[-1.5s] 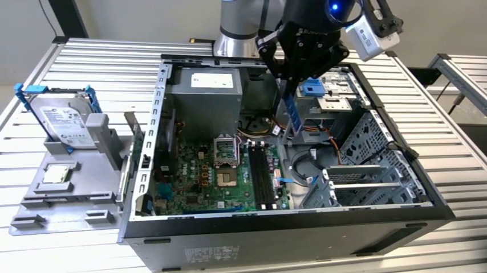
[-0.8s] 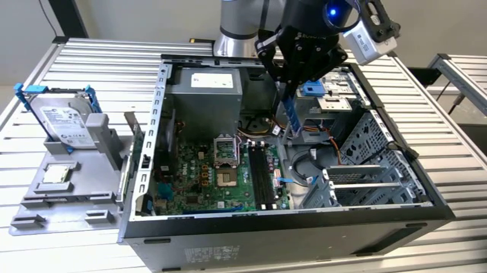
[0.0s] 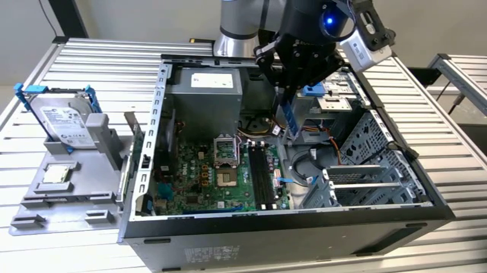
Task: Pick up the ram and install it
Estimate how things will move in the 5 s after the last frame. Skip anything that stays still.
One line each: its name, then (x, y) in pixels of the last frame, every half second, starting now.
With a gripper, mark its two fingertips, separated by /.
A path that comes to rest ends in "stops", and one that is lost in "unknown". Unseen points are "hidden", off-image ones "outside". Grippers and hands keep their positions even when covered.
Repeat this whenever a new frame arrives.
RAM stick: (290, 117) (289, 120) (288, 124) (287, 127) (285, 132) (284, 136) (282, 139) (281, 142) (279, 146) (278, 150) (277, 154)
black robot gripper: (283, 103)/(288, 103) (282, 107)/(288, 107) (282, 110)/(287, 110) (281, 114)/(286, 114) (279, 118)/(284, 118) (277, 122)/(283, 122) (276, 125)/(281, 125) (275, 129)/(280, 129) (274, 132)/(279, 132) (273, 137)/(278, 137) (272, 141)/(277, 141)

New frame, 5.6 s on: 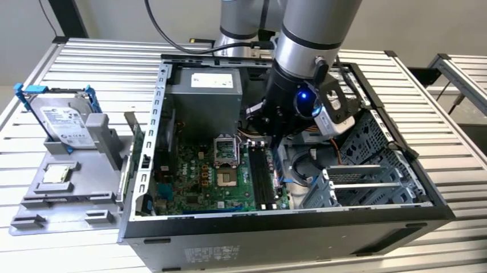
RAM stick: (276, 159) (276, 160) (277, 161) (278, 162) (276, 164) (274, 166) (272, 168) stops
black robot gripper: (272, 147)/(277, 147) (272, 149)/(277, 149) (272, 151)/(277, 151) (273, 152)/(279, 152) (271, 155)/(276, 155) (269, 158)/(275, 158) (268, 160)/(273, 160) (267, 161)/(273, 161) stops

